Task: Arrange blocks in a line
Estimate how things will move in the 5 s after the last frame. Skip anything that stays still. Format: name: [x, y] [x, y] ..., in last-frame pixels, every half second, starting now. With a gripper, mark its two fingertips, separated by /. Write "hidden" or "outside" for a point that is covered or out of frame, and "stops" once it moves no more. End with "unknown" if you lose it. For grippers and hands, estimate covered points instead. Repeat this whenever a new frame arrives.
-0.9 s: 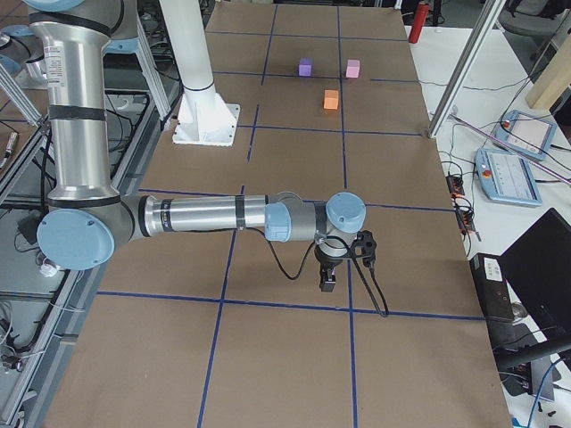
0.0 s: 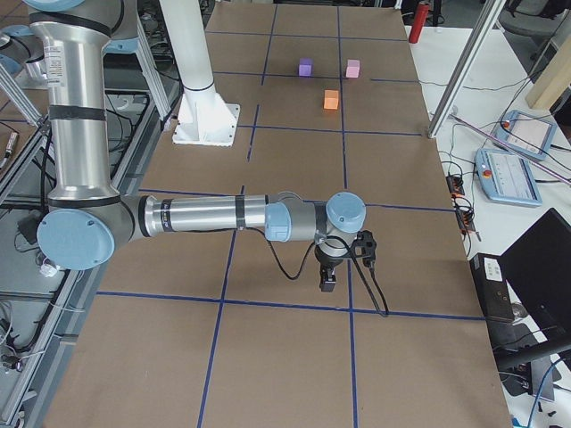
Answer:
orange block: [331, 100] [331, 100] [331, 100] [331, 100] [331, 100] [331, 100] [331, 95] [332, 76] [331, 67] stops
right gripper: outside outside outside [336, 78]/[336, 72] [334, 87]/[334, 80] [332, 95]/[332, 89] [330, 96]/[330, 90] [331, 78]/[331, 73] [331, 69]/[331, 64] [333, 59]/[333, 53] [342, 37]/[342, 32]

